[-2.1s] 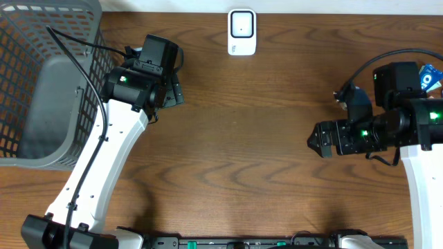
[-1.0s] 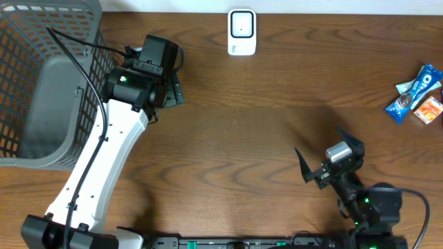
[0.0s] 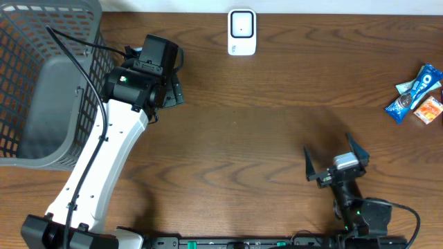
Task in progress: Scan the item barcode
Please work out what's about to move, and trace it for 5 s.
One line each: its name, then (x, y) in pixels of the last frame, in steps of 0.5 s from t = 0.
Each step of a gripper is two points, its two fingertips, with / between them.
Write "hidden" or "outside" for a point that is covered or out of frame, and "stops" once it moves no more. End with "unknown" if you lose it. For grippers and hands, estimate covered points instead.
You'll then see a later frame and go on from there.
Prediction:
right gripper: (305, 146)/(347, 133) (318, 142)/(361, 137) (323, 142)/(363, 139) stops

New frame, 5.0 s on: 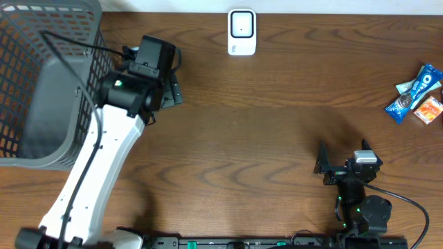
left gripper: (132, 72)/(174, 83) (125, 100)/(167, 107) (119, 136)/(161, 137) (121, 144)/(161, 144) (118, 138)/(158, 140) (119, 138)/(158, 140) (111, 141)/(150, 140) (106, 142)/(146, 139) stops

